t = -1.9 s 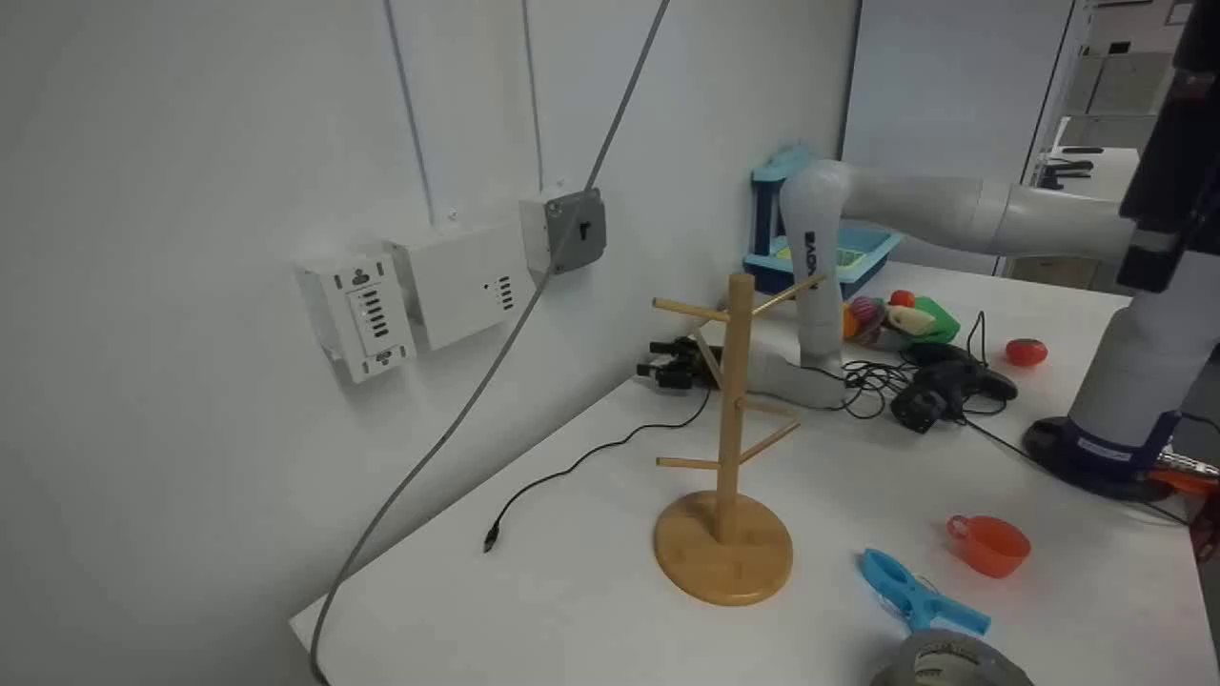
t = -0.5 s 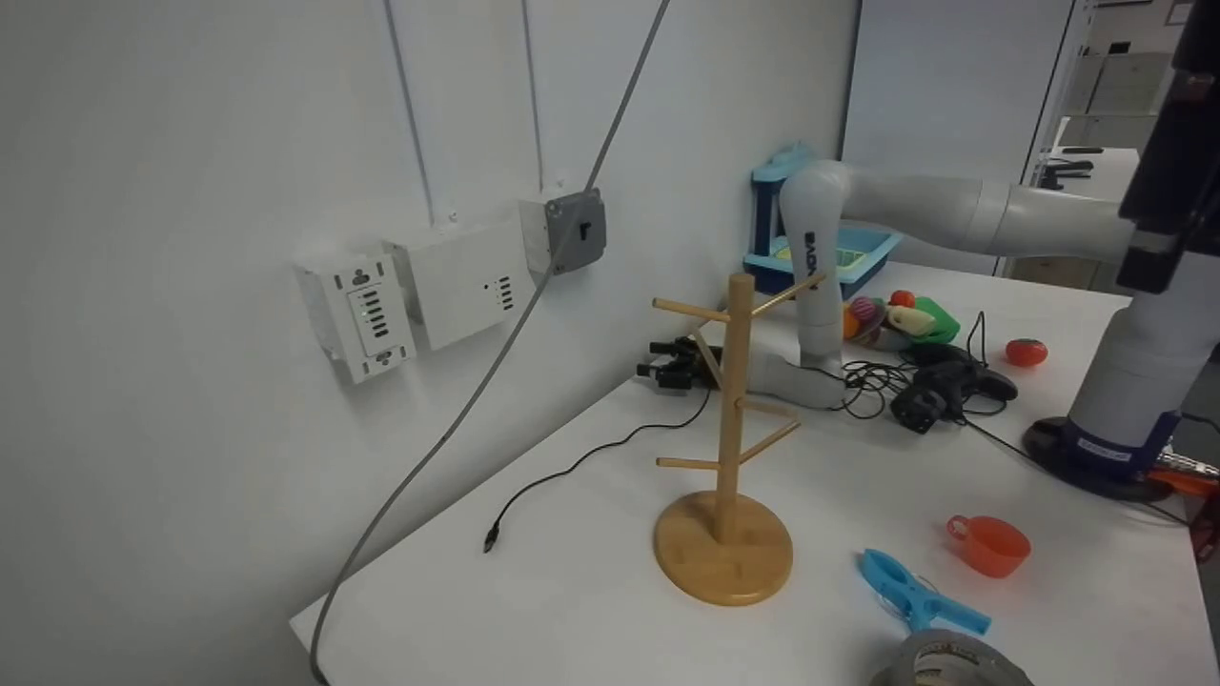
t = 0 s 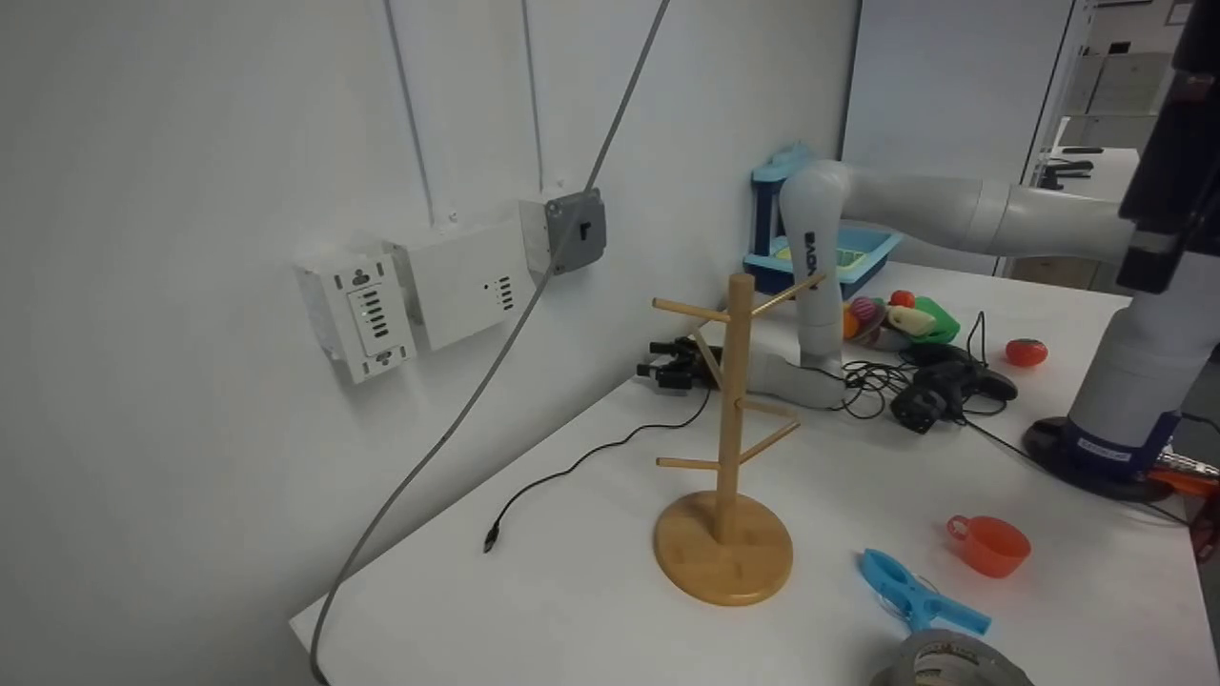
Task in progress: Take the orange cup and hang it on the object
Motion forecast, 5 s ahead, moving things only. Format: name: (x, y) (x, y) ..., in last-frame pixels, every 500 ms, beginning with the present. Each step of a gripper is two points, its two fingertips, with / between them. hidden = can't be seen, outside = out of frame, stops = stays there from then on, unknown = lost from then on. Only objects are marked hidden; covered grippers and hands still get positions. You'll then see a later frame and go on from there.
gripper: (1204, 249)/(1141, 283) (1184, 260)/(1121, 294) (1110, 300)/(1044, 329) (1065, 335)/(999, 359) (1060, 350)/(989, 368) (1062, 359)/(993, 379) (1093, 417)/(1030, 448) (1088, 455)/(1030, 488) (1088, 460)/(1030, 493) (1082, 479)/(1031, 517) (1059, 477)/(1022, 517)

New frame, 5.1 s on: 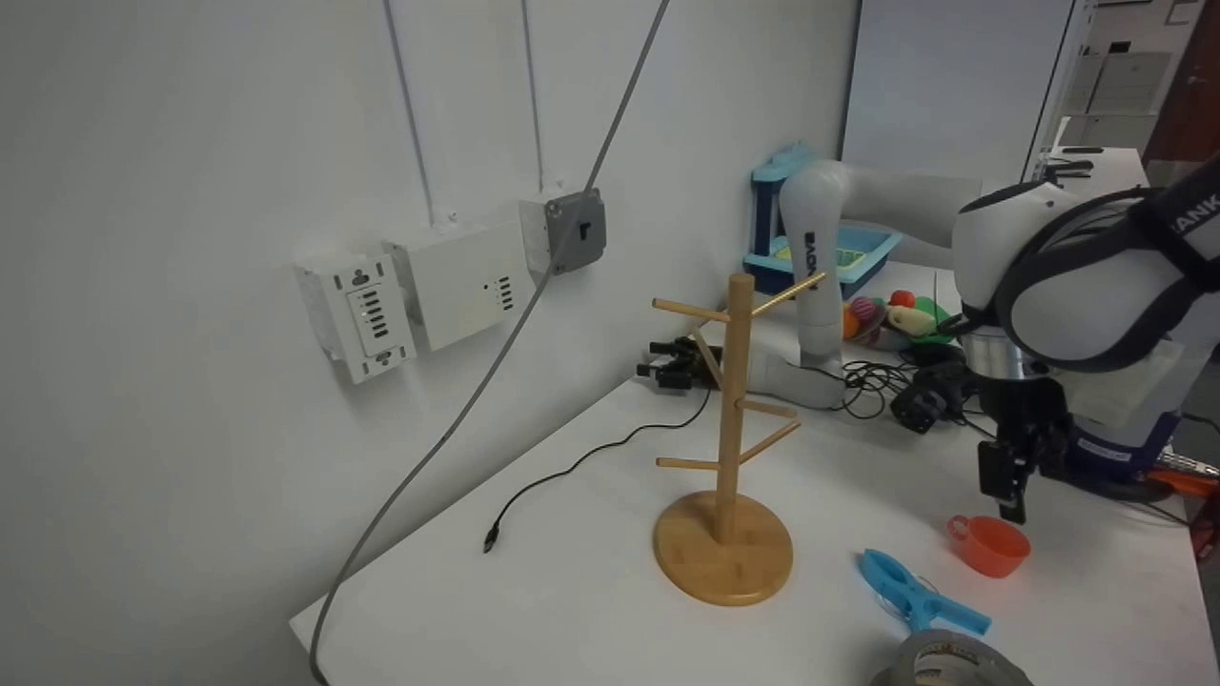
orange cup: (989, 545) (989, 545) (993, 543) (999, 530) (1006, 512) (1009, 488) (1011, 459) (1012, 431) (1004, 387) (986, 343) (965, 305)
gripper: (1053, 478)/(1017, 518) (1032, 500)/(1002, 541) (1016, 526)/(1003, 544) (1011, 531)/(1008, 534) (1018, 514)/(1015, 517) (1026, 471)/(1023, 474) (1022, 413)/(1017, 416) (1026, 413)/(1022, 417) (1015, 387)/(1011, 391) (1005, 321)/(1001, 325) (973, 280)/(971, 284)

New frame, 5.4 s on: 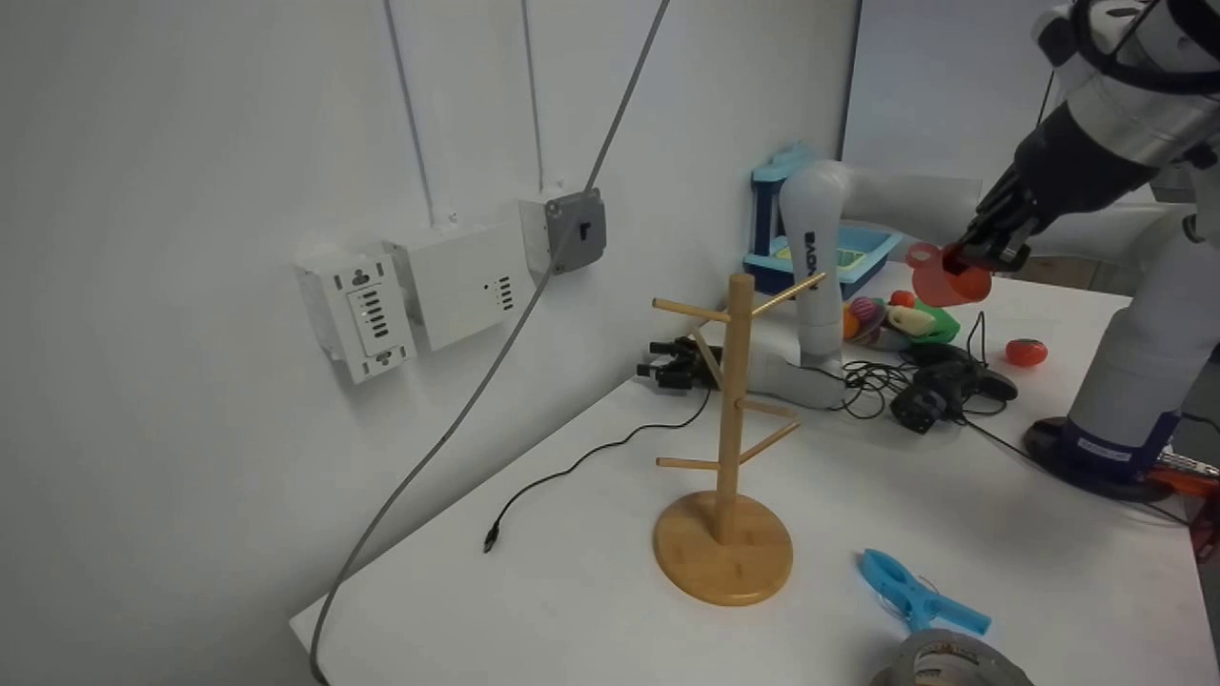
orange cup: (947, 274) (916, 266) (885, 258) (856, 251) (856, 269) (853, 276) (849, 284) stops
gripper: (950, 261)/(948, 266) (925, 232)/(923, 237) (888, 218)/(886, 222) (863, 243)/(861, 247) (863, 260)/(860, 264) (862, 270)/(859, 274) (857, 275)/(854, 279) stops

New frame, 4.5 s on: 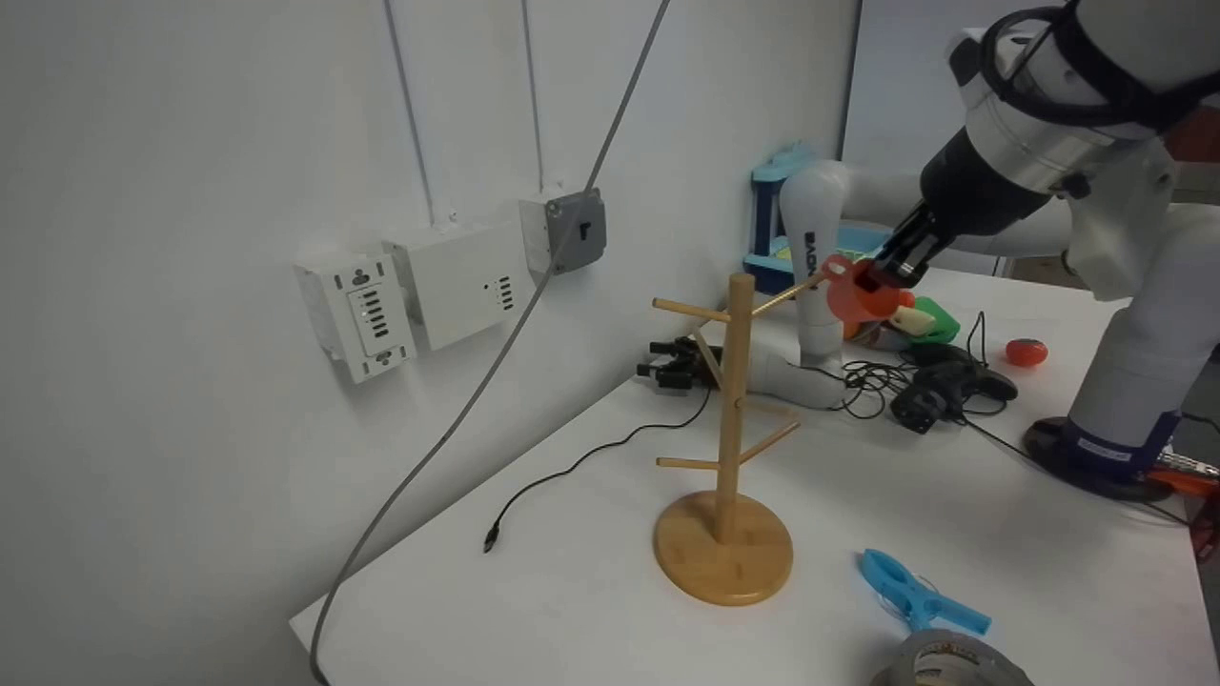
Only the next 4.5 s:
orange cup: (860, 290) (856, 290) (852, 299) (793, 334) (780, 339) stops
gripper: (866, 280)/(863, 284) (861, 280)/(858, 285) (857, 288)/(855, 293) (867, 285)/(853, 310) (891, 277)/(856, 333) (955, 315)/(916, 370) (1025, 322)/(987, 381) (1065, 313)/(1031, 367) (1063, 306)/(1028, 357) (1063, 306)/(1028, 357)

